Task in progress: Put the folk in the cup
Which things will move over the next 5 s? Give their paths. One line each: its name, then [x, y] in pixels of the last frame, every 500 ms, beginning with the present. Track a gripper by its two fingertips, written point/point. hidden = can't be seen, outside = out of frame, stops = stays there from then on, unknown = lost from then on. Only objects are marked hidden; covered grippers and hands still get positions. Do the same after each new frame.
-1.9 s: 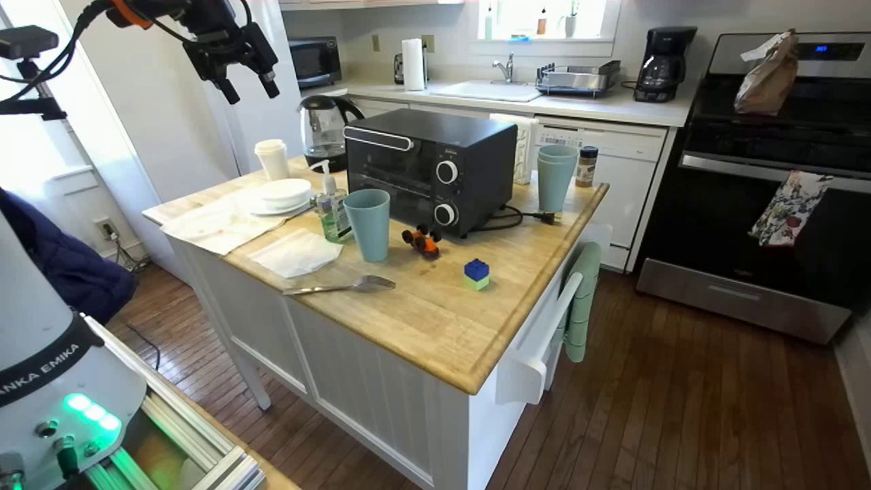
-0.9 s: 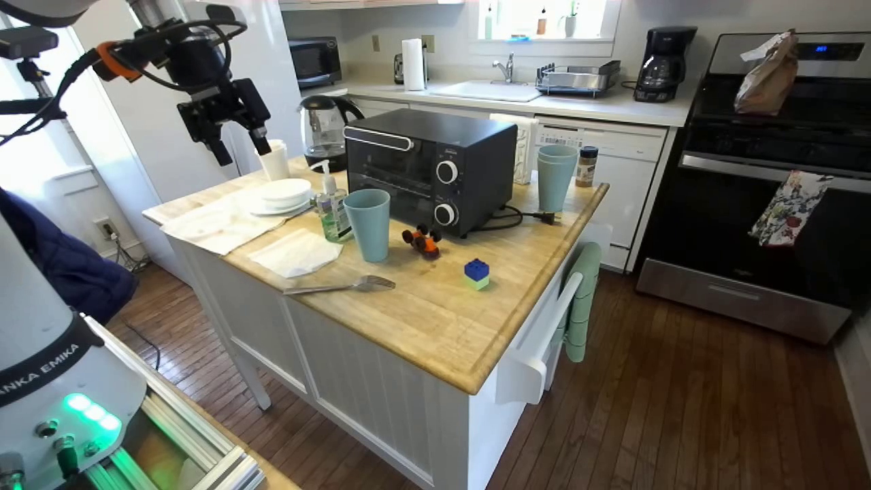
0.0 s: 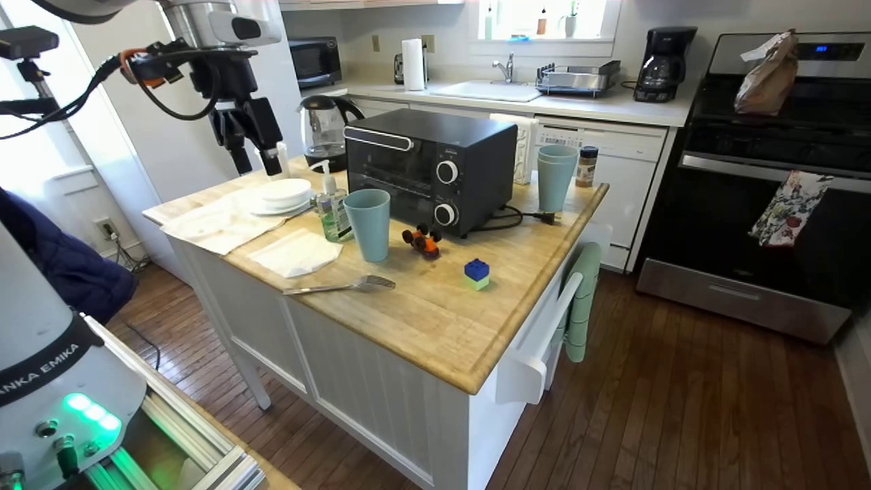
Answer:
gripper: [274, 173]/[247, 171] [280, 244]/[269, 232] [276, 275]/[274, 253] [290, 285]/[288, 259] [309, 287]/[305, 262] [318, 292]/[314, 270] [322, 297]/[320, 282] [325, 294]/[325, 290] [326, 294]/[325, 290] [333, 291]/[332, 287] [337, 291]/[336, 286]

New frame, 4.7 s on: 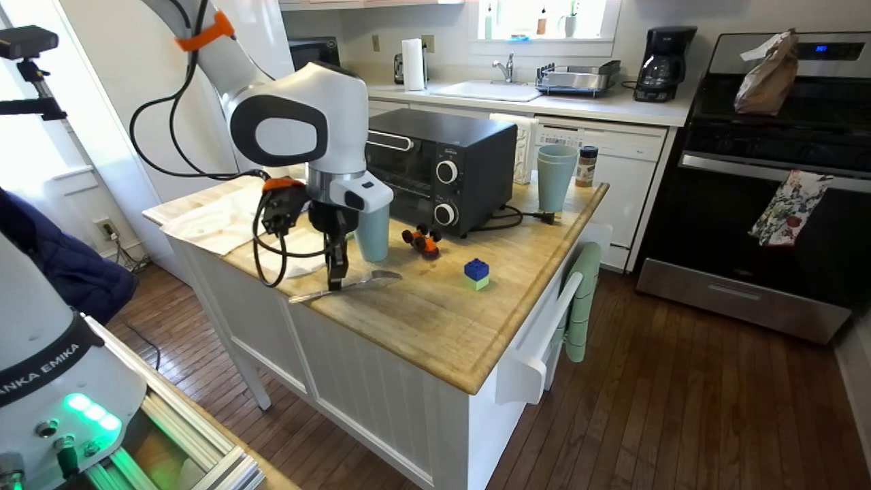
metal fork: [348, 286] [348, 286] [348, 286] [348, 287] [350, 286] [356, 277] [363, 260] [368, 241] [372, 203] [369, 173] [376, 150]
gripper: [335, 289]/[335, 285] [344, 291]/[342, 279] [350, 293]/[343, 272] [351, 291]/[349, 285] [352, 290]/[351, 287] [361, 284]/[360, 281] [367, 262]/[366, 260] [371, 247]/[370, 244] [371, 209]/[370, 207] [369, 178]/[368, 176] [378, 153]/[376, 152]

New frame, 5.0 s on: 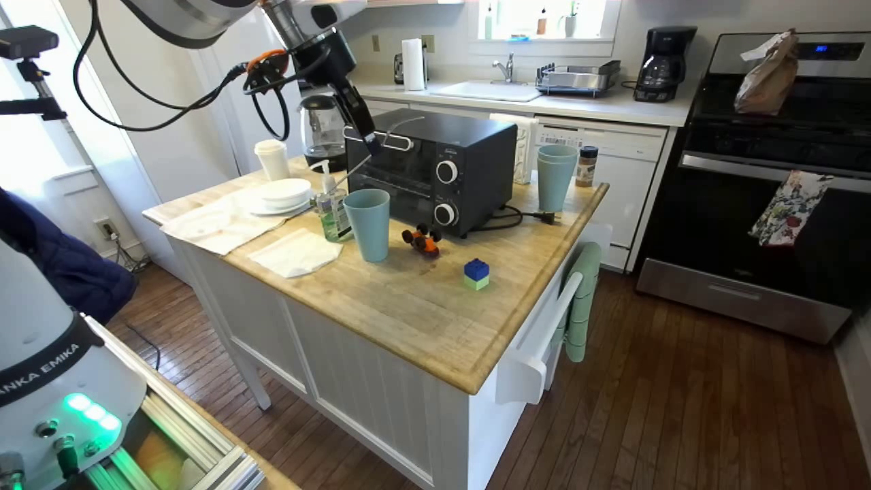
metal fork: [376, 150] [380, 152] [385, 154] [389, 159] [388, 170] [386, 192] [388, 200] [386, 200] [390, 206] [386, 211] [373, 207]
gripper: [378, 153]/[376, 152] [390, 145]/[388, 144] [391, 154]/[390, 153] [394, 157]/[392, 156] [389, 173]/[388, 172] [388, 193]/[387, 192] [393, 200]/[393, 198] stops

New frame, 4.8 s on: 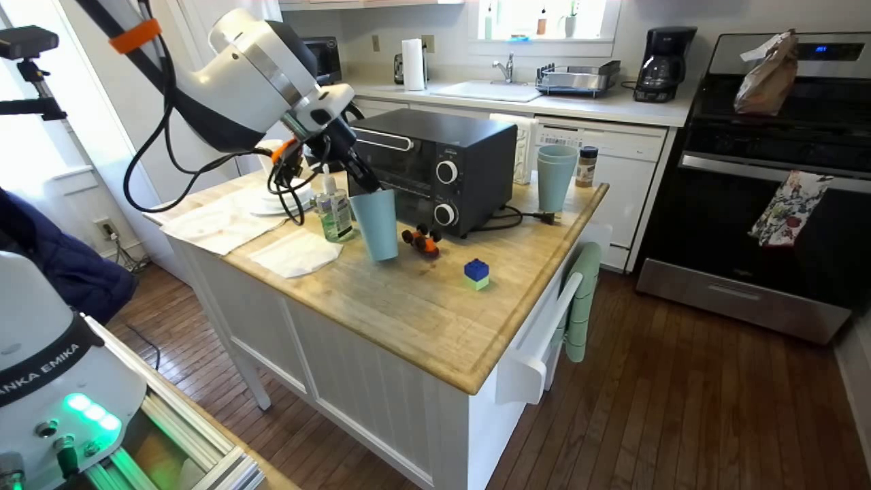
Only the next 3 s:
gripper: [388, 200]/[388, 199] [394, 207]/[394, 207] [398, 207]/[398, 207] [403, 194]/[401, 186] [398, 182]/[391, 168] [386, 164]/[378, 153] [374, 137]/[366, 129]

